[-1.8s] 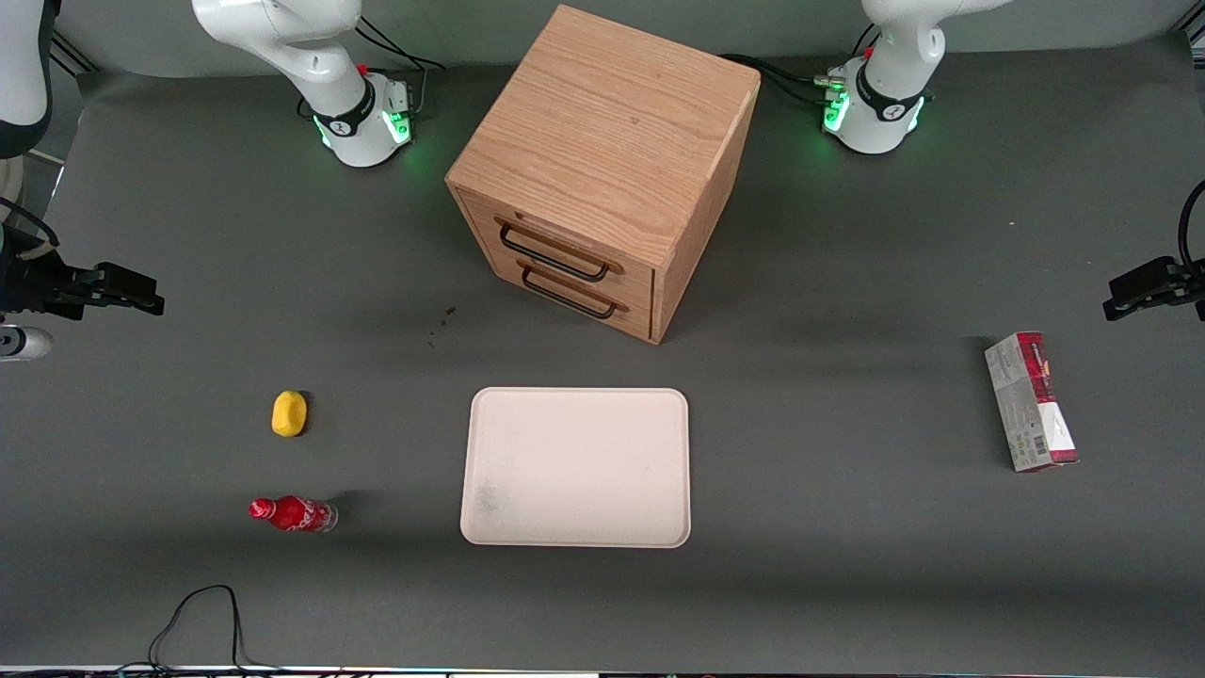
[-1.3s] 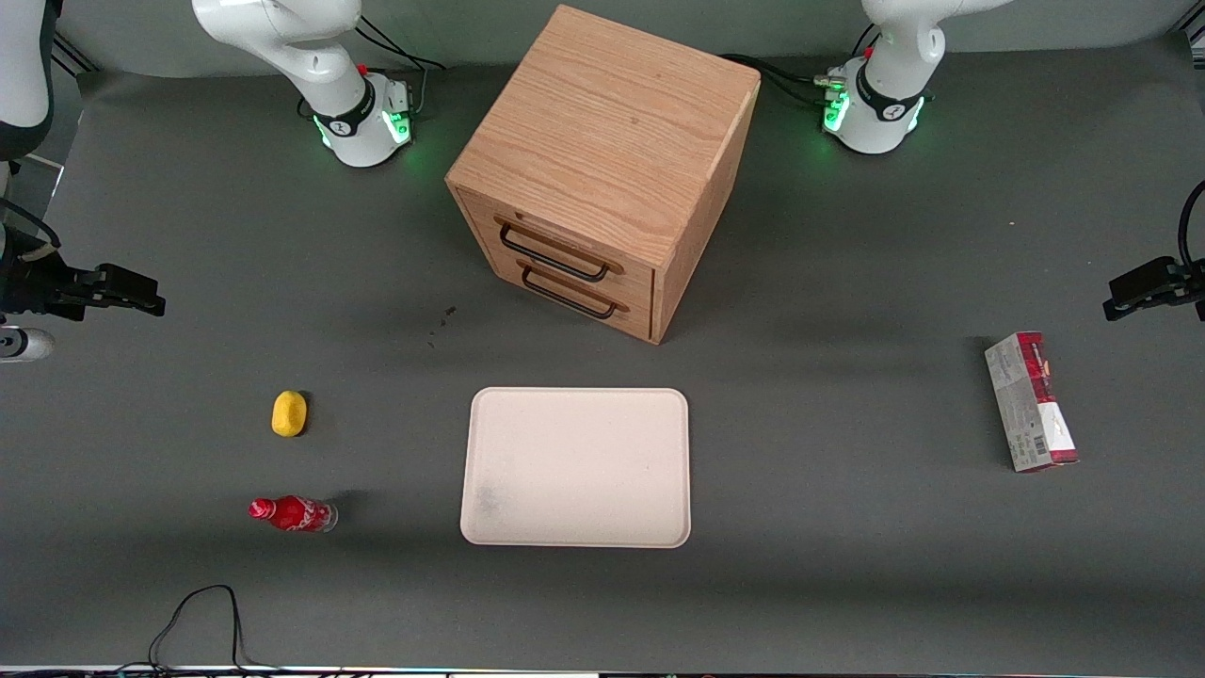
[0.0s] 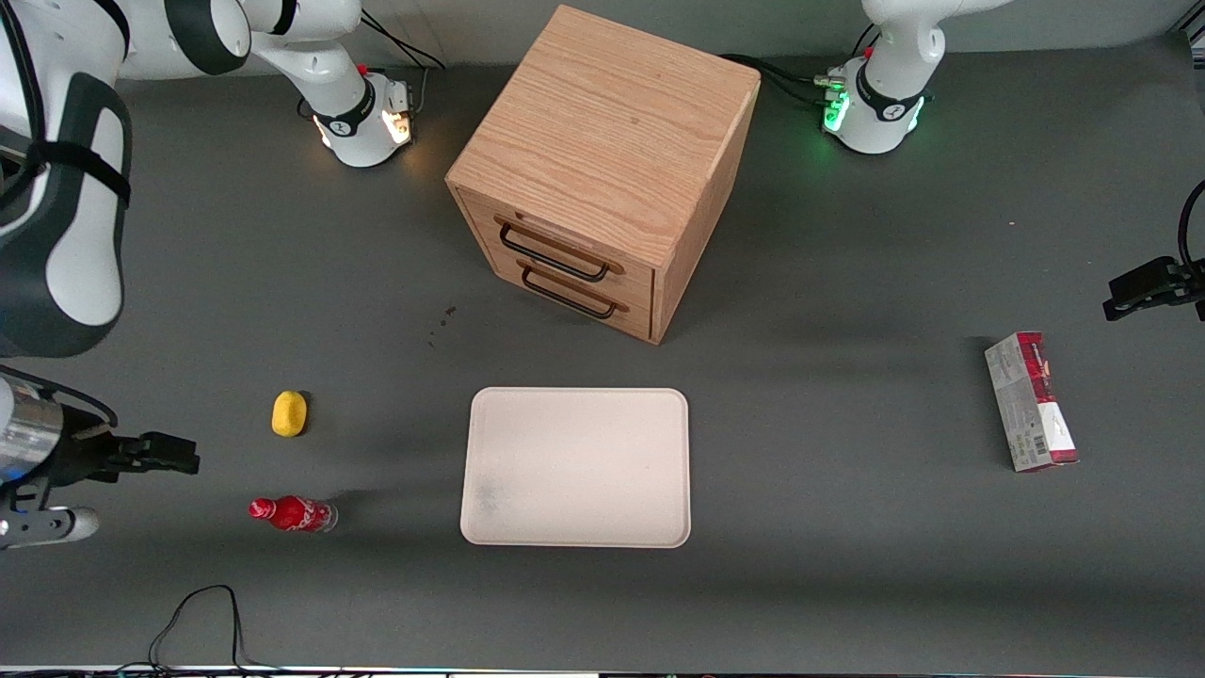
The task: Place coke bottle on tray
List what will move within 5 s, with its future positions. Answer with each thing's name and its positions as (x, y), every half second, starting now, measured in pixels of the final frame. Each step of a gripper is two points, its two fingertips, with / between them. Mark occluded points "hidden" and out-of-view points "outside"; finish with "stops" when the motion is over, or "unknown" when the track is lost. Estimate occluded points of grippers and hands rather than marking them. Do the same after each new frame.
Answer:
red coke bottle: (296, 512) (296, 512) (296, 512) (296, 512) (296, 512) (281, 498) (228, 448) (254, 420) (350, 404) (430, 418) (461, 454)
gripper: (119, 474)/(193, 466) (185, 506)/(251, 497) (229, 516)/(288, 508) (236, 516)/(293, 509) (262, 513)/(282, 511) (259, 510)/(278, 507) (193, 456)/(215, 453) (155, 412)/(180, 408) (324, 392)/(348, 386) (390, 395)/(414, 390) (440, 452)/(460, 448)

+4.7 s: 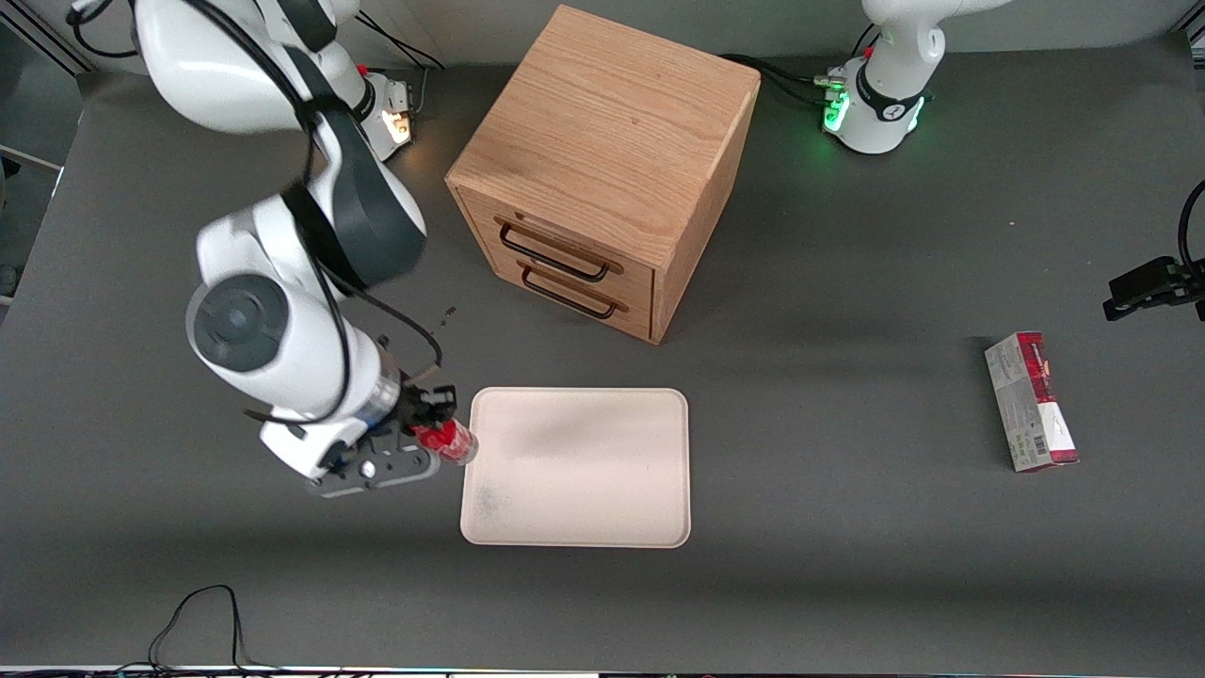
red coke bottle: (446, 439) (473, 465) (479, 469) stops
gripper: (415, 429)/(437, 424) (444, 460)/(464, 456) (455, 469)/(474, 466) (460, 472)/(483, 468) (417, 453)/(479, 440) (305, 362)/(380, 353) (174, 360)/(252, 353) (97, 329)/(173, 328) (71, 320)/(149, 318) (63, 310)/(140, 309) (61, 304)/(138, 304)

